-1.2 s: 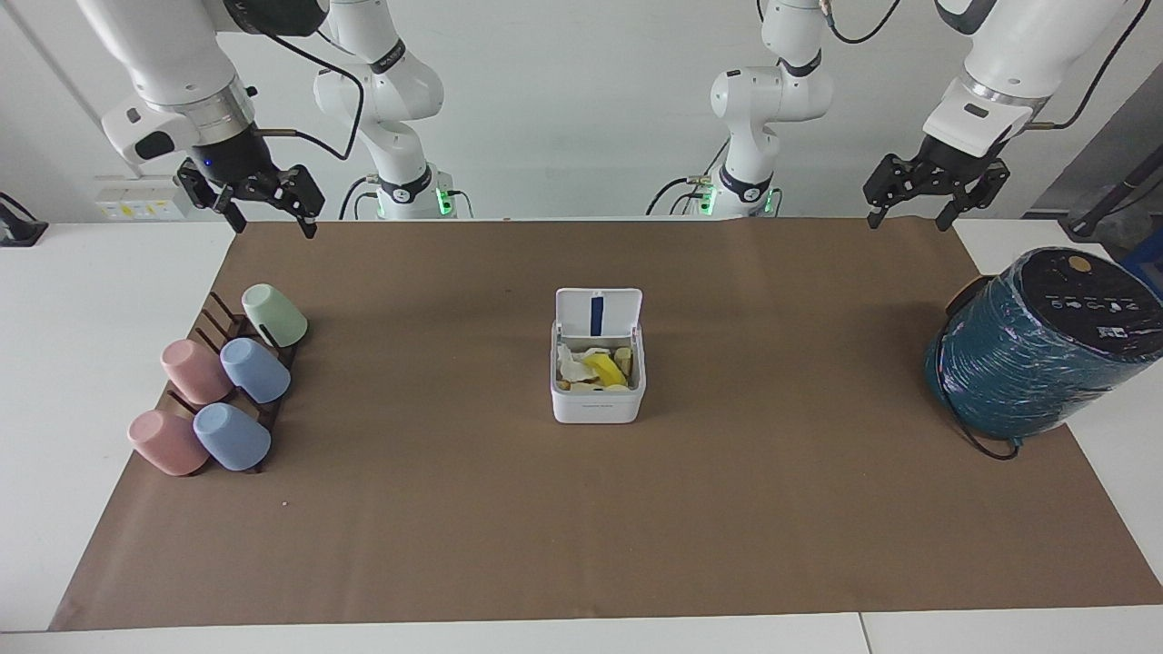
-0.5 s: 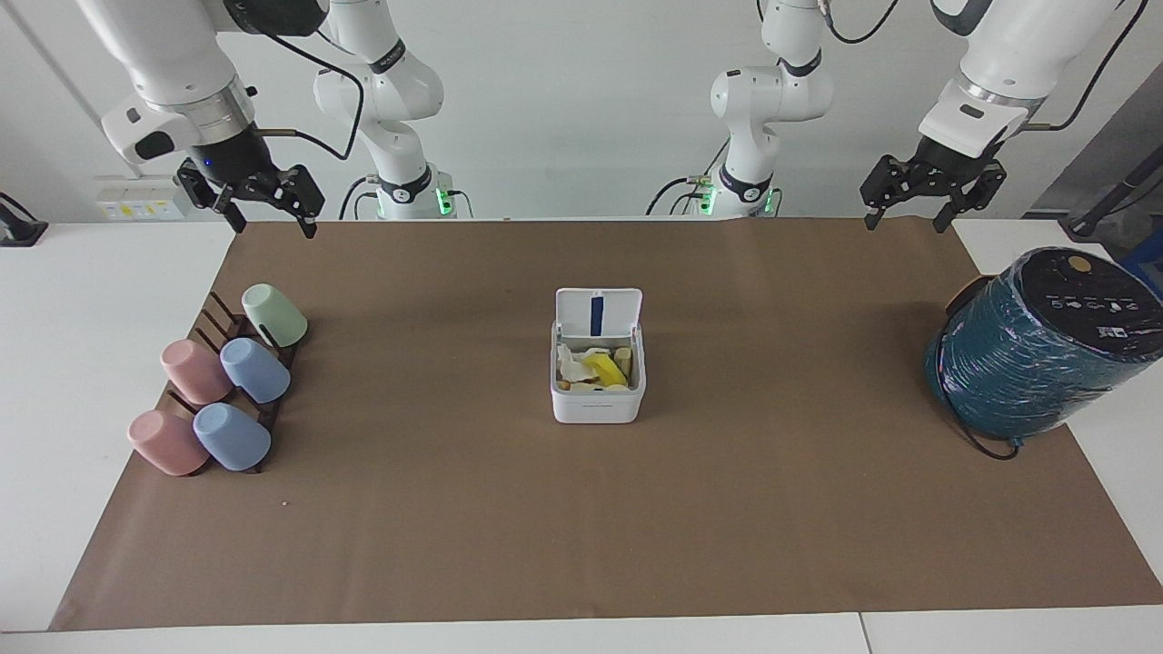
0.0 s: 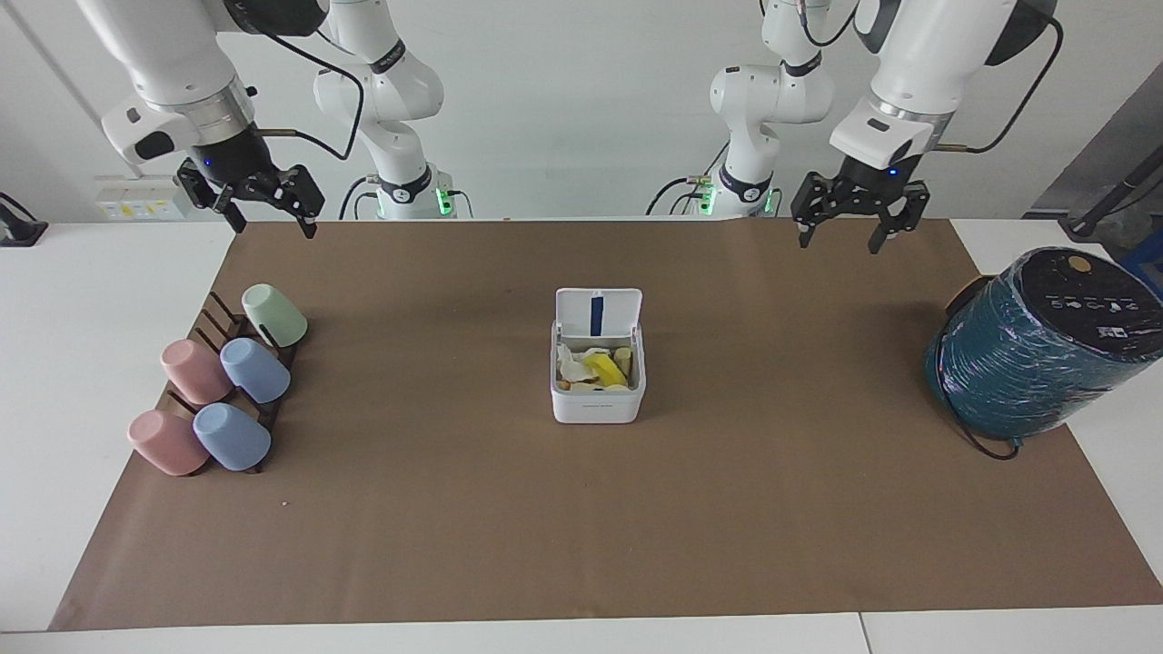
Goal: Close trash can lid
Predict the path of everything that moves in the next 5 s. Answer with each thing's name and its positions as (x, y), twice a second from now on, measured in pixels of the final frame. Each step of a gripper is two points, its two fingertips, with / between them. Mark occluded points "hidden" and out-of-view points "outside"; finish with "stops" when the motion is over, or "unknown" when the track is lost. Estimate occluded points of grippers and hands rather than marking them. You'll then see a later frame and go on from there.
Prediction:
white trash can lid: (598, 312) (598, 312) (598, 312) (598, 312) (598, 319) (597, 337) (596, 353) stops
robot's left gripper: (808, 242)/(873, 247) (701, 232)/(747, 238) (653, 231)/(653, 231) (605, 265)/(606, 265) (593, 305)/(593, 305) (595, 346)/(595, 346) (584, 380)/(585, 380) (591, 369)/(592, 369) (622, 316)/(633, 317) (699, 299)/(755, 297) (825, 276)/(883, 273)

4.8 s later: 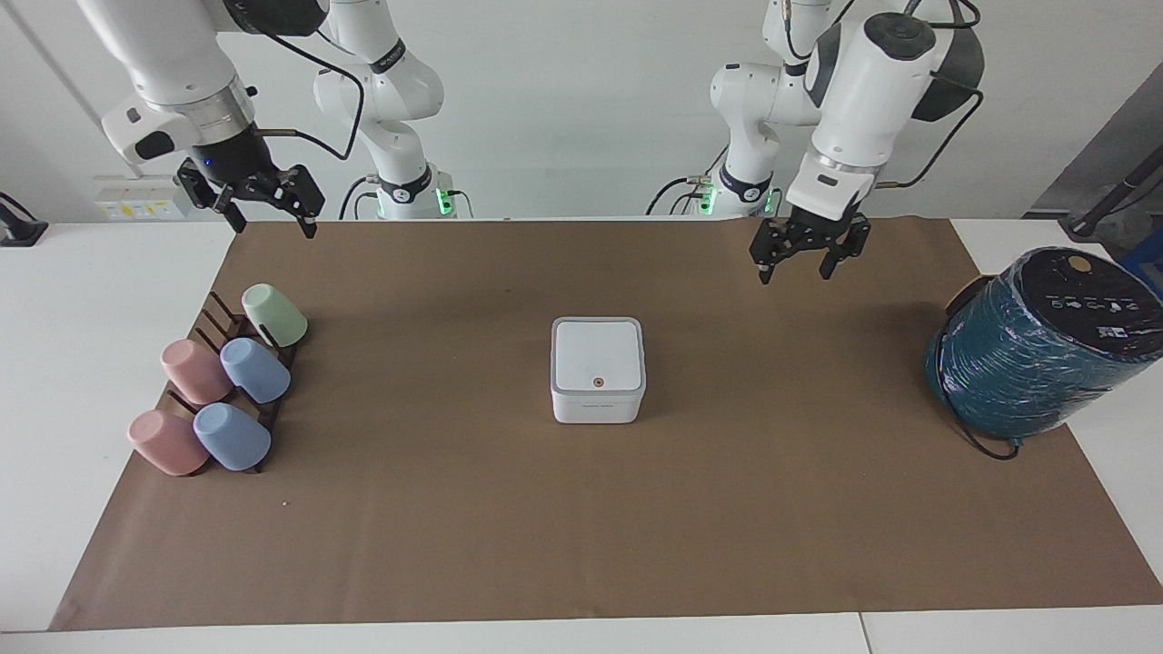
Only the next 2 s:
robot's left gripper: (768, 281)/(824, 276) (874, 256)/(937, 255) (896, 245)/(962, 243) (891, 226)/(956, 225) (881, 212)/(945, 211)

